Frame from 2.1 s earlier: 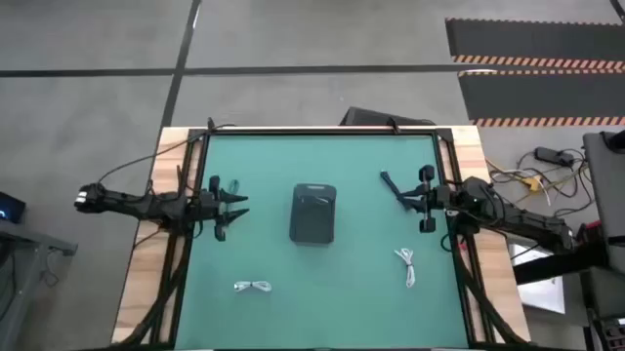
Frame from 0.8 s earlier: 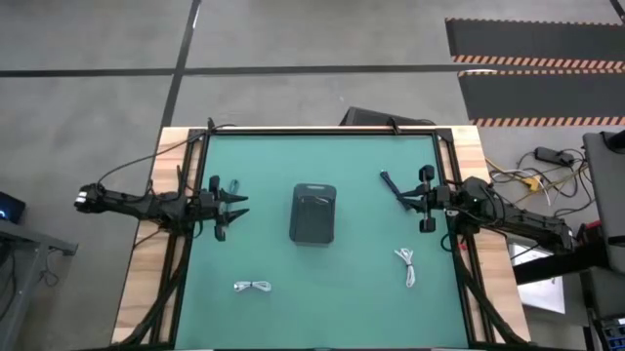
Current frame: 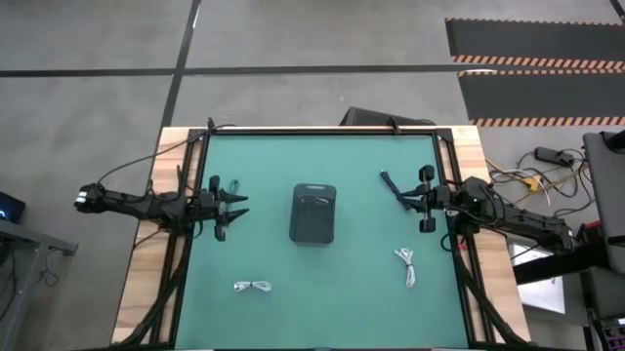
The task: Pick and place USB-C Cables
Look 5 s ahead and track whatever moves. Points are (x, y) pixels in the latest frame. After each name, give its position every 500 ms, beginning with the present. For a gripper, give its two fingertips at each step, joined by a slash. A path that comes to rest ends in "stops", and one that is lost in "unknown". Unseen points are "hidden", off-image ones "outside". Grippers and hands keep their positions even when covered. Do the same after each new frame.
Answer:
robot's left gripper: (249, 200)/(250, 210) (248, 199)/(250, 209) (243, 190)/(243, 197) (247, 192)/(246, 198) (250, 189)/(249, 194) (254, 185)/(255, 189) (244, 187)/(251, 188) (232, 193)/(240, 195) (224, 196)/(232, 199) stops
robot's right gripper: (396, 199)/(396, 199) (396, 199)/(396, 199) (396, 199)/(396, 199) (397, 198)/(397, 198) (397, 198)/(397, 198) (402, 194)/(401, 193) (406, 191)/(406, 190) stops

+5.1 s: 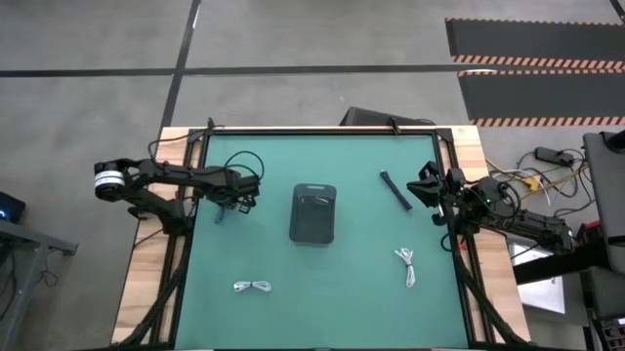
teal coiled cable: (227, 202) (231, 198) (245, 191) (267, 191) (289, 197) (308, 204) (312, 214) stops
robot's left gripper: (226, 198)/(227, 199) (227, 197)/(228, 198) (245, 187)/(246, 187) (268, 186)/(269, 186) (299, 196)/(299, 197) (311, 199)/(311, 200) (312, 211)/(311, 212) (316, 212)/(316, 213) (320, 206)/(319, 207) (317, 210)/(317, 210) (317, 213)/(317, 213)

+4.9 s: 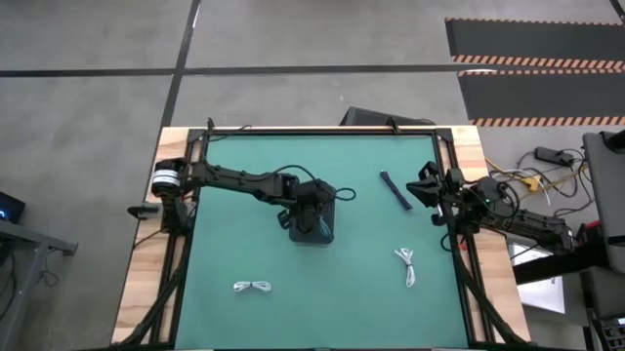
robot's left gripper: (317, 213)/(317, 213) (317, 213)/(316, 213) (316, 214)/(315, 215) (317, 214)/(316, 215) (317, 212)/(316, 213) (321, 210)/(316, 213) (328, 212)/(323, 217) (317, 234)/(314, 241) (283, 254)/(281, 261) (268, 265)/(265, 272) (267, 266)/(265, 273)

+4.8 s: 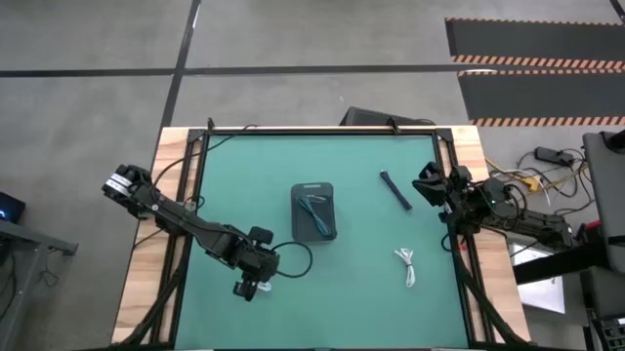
robot's left gripper: (267, 266)/(265, 273) (268, 266)/(266, 273) (271, 256)/(269, 263) (271, 253)/(269, 260) (269, 249)/(268, 256) (273, 237)/(272, 244) (274, 234)/(273, 241) (274, 234)/(272, 240) (273, 234)/(272, 240) (273, 234)/(272, 240) (272, 222)/(272, 228)
robot's right gripper: (411, 185)/(411, 184) (407, 184)/(406, 183) (389, 187)/(389, 186) (383, 190)/(383, 189) (385, 210)/(385, 209) (387, 242)/(387, 242) (401, 262)/(401, 262) (406, 268)/(407, 267) (401, 273)/(410, 267) (398, 272)/(407, 265) (399, 270)/(404, 266)

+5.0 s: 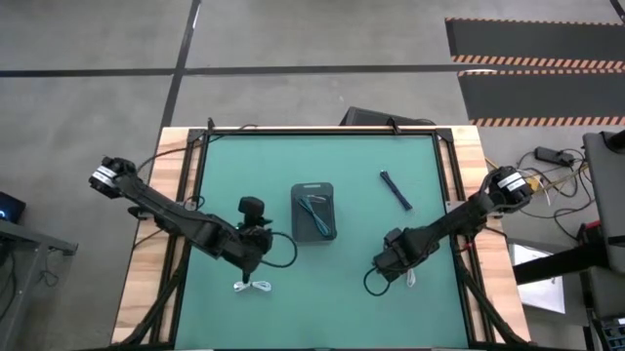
white coiled cable: (407, 266) (407, 265) (390, 240) (368, 220) (345, 210) (332, 206) (319, 202) (313, 203) (312, 206) stops
robot's left gripper: (272, 222)/(272, 228) (261, 210)/(262, 217) stops
robot's right gripper: (399, 270)/(404, 266) (399, 267)/(399, 267) (384, 246)/(385, 245) (357, 214)/(357, 214) (327, 201)/(327, 201) (320, 187)/(320, 187) (314, 186)/(314, 185) (307, 195)/(307, 195) (306, 194)/(306, 193) (306, 201)/(306, 200) (306, 202)/(306, 201)

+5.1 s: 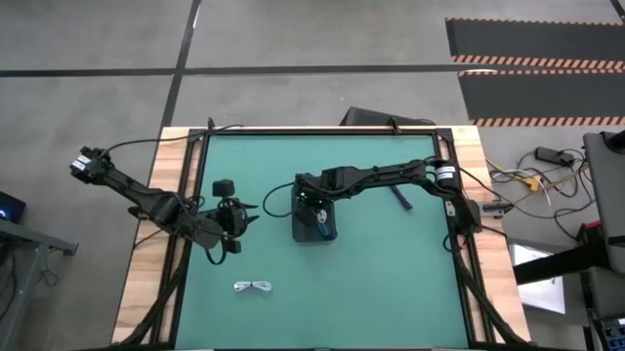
robot's left gripper: (258, 207)/(259, 214) (258, 207)/(259, 214) (258, 207)/(259, 214) (258, 207)/(259, 215) (269, 220)/(270, 227) (277, 250)/(277, 257) (266, 279)/(266, 286) (256, 289)/(257, 296) (250, 283)/(250, 290) (249, 280)/(250, 287) (250, 284)/(250, 284)
robot's right gripper: (306, 202)/(306, 201) (306, 202)/(306, 201) (305, 203)/(307, 200) (305, 204)/(309, 199) (306, 227)/(308, 220) (311, 239)/(312, 233) (316, 235)/(316, 230) (321, 235)/(321, 230) (324, 246)/(323, 241) (326, 261)/(325, 257) (326, 261)/(325, 257)

